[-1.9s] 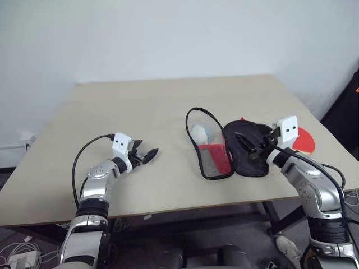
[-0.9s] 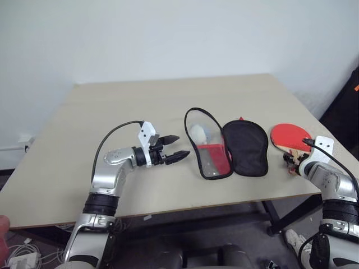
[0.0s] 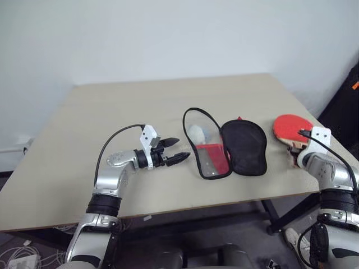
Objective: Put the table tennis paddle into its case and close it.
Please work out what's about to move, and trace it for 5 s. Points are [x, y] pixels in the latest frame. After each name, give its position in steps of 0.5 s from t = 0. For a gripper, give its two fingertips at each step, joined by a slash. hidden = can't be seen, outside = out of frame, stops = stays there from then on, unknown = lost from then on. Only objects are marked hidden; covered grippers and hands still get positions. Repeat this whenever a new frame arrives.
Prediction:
red table tennis paddle: [293, 136] [241, 124] [240, 134] [238, 139] stops
red and black paddle case: [225, 146] [222, 146] [220, 146] [219, 146] [220, 146] [220, 146] [220, 146] [226, 143] [236, 142] [239, 144] [240, 146]
left gripper: [180, 140]/[191, 153] [180, 137]/[190, 150] [179, 137]/[190, 150] [181, 136]/[191, 150] [186, 134]/[196, 147] [205, 129]/[214, 141] [182, 140]/[192, 153] [194, 147]/[202, 160] [223, 146]/[231, 155] [229, 151]/[235, 155] [230, 154]/[234, 155]
right gripper: [289, 149]/[300, 148] [239, 138]/[249, 137] [236, 149]/[246, 148] [233, 154]/[245, 153] [250, 114]/[267, 119] [275, 91]/[293, 102] [263, 99]/[283, 107] [260, 101]/[278, 110] [266, 101]/[283, 111] [260, 111]/[279, 117] [245, 134]/[265, 131]

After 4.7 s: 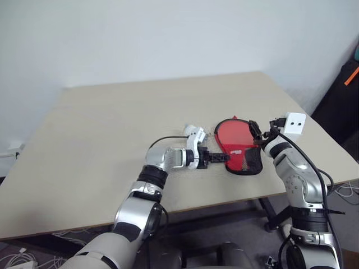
red table tennis paddle: [238, 140] [241, 141] [242, 141] [242, 141] [242, 143] [215, 154] [208, 171] [205, 179] stops
red and black paddle case: [238, 146] [241, 146] [243, 147] [243, 147] [243, 149] [215, 160] [209, 179] [206, 187] [205, 186] stops
blue and white plush zipper charm: [194, 134] [196, 135] [198, 135] [198, 135] [197, 135] [181, 143] [175, 147] stops
left gripper: [228, 155]/[231, 158] [234, 155]/[238, 156] [243, 161]/[248, 163] [239, 164]/[243, 164] [233, 166]/[237, 166] [194, 179]/[197, 181] [184, 202]/[187, 204] [177, 205]/[181, 206] [173, 189]/[176, 191] [169, 174]/[172, 175] [184, 170]/[189, 176]
right gripper: [250, 120]/[271, 122] [243, 139]/[263, 133] [249, 130]/[269, 126] [260, 124]/[281, 123] [261, 124]/[283, 122] [251, 125]/[272, 123] [239, 124]/[261, 122] [236, 125]/[258, 122] [234, 125]/[255, 121] [231, 124]/[251, 120] [217, 126]/[236, 122]

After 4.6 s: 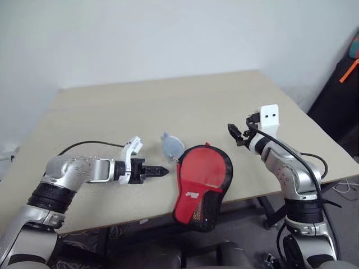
blue and white plush zipper charm: [173, 147] [173, 147] [173, 148] [172, 149] [171, 150] [169, 151] [167, 154] stops
left gripper: [166, 170]/[169, 171] [189, 169]/[194, 177] [206, 170]/[212, 182] [202, 173]/[206, 187] [200, 174]/[206, 187] [200, 174]/[205, 187] [199, 175]/[205, 187] stops
right gripper: [228, 124]/[248, 119] [214, 127]/[232, 122] [200, 127]/[217, 123] [186, 124]/[202, 120] [168, 142]/[184, 137] [167, 149]/[179, 143] [168, 148]/[177, 144] [164, 149]/[174, 145] [159, 151]/[171, 146] [160, 154]/[171, 147] [161, 164]/[171, 153]

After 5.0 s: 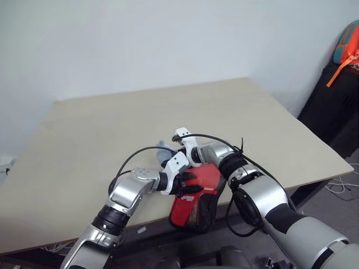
red table tennis paddle: [199, 182] [199, 182] [199, 182] [200, 181] [205, 180] [211, 180] [211, 180] [213, 181] [214, 182] stops
red and black paddle case: [198, 189] [198, 189] [198, 189] [199, 189] [204, 187] [209, 187] [209, 187] [210, 187] [211, 188] stops
blue and white plush zipper charm: [166, 155] [169, 152] [175, 147] [192, 136] [218, 132] [240, 139] [242, 142] [245, 149] [245, 151] [246, 152] [253, 155]
left gripper: [197, 177]/[204, 188] [197, 177]/[204, 188] [197, 176]/[204, 188] [198, 176]/[205, 186] [201, 174]/[208, 186] [204, 175]/[210, 186] [203, 175]/[210, 186] [206, 175]/[212, 186] [209, 172]/[215, 182] stops
right gripper: [161, 164]/[171, 153] [166, 158]/[174, 151] [173, 151]/[179, 146] [187, 139]/[194, 134] [210, 134]/[218, 130] [237, 140]/[244, 136] [248, 133]/[253, 131] [242, 137]/[252, 135] [240, 149]/[249, 146] [236, 153]/[247, 148] [249, 157]/[253, 149]

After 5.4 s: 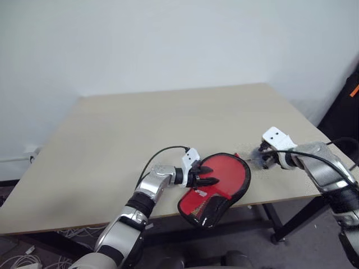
red table tennis paddle: [219, 183] [219, 182] [219, 182] [217, 184] [215, 189] [216, 191] [216, 190] [216, 189] [216, 188] [213, 185] [225, 150]
red and black paddle case: [215, 189] [216, 188] [215, 188] [213, 191] [211, 196] [212, 198] [212, 198] [213, 196] [213, 196] [210, 193] [222, 155]
blue and white plush zipper charm: [262, 158] [266, 183] [252, 212] [232, 229] [219, 257] [212, 263] [207, 262] [203, 257] [216, 251] [220, 240] [227, 218]
left gripper: [213, 170]/[219, 180] [214, 168]/[220, 178] [214, 168]/[220, 178] [212, 171]/[218, 182] [209, 176]/[213, 188] [210, 177]/[215, 189] [208, 176]/[212, 187] [191, 171]/[195, 179] [188, 176]/[190, 186] [186, 179]/[188, 190] [185, 183]/[188, 194]
right gripper: [260, 163]/[260, 151] [268, 184]/[269, 176] [250, 215]/[255, 206] [228, 230]/[237, 221] [223, 263]/[231, 252] [223, 263]/[228, 252] [228, 246]/[233, 229] [240, 178]/[254, 173] [236, 170]/[250, 166] [238, 166]/[244, 163] [251, 130]/[253, 132]

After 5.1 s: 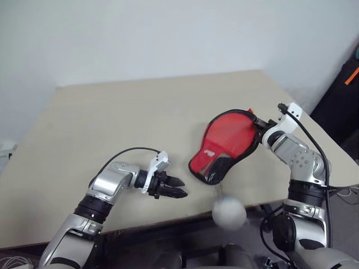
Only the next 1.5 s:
red table tennis paddle: [229, 142] [228, 140] [221, 146] [221, 146]
red and black paddle case: [225, 146] [223, 143] [217, 149] [217, 149]
blue and white plush zipper charm: [229, 213] [214, 182] [216, 179] [216, 179]
left gripper: [185, 184]/[188, 194] [184, 184]/[186, 194] [180, 177]/[184, 186] [166, 158]/[171, 167]
right gripper: [254, 122]/[256, 125] [249, 125]/[253, 127] [234, 140]/[246, 139] [206, 166]/[219, 156]

